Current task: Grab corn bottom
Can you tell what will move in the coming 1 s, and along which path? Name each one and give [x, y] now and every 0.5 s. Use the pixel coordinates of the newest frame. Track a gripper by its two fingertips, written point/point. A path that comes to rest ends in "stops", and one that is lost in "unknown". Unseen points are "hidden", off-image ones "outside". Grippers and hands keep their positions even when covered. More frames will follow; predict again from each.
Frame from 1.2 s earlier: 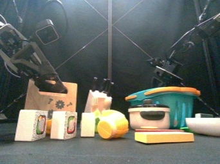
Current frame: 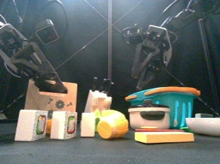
right gripper: [135, 78]/[138, 89] [127, 92]/[130, 101] [110, 105]/[116, 113]

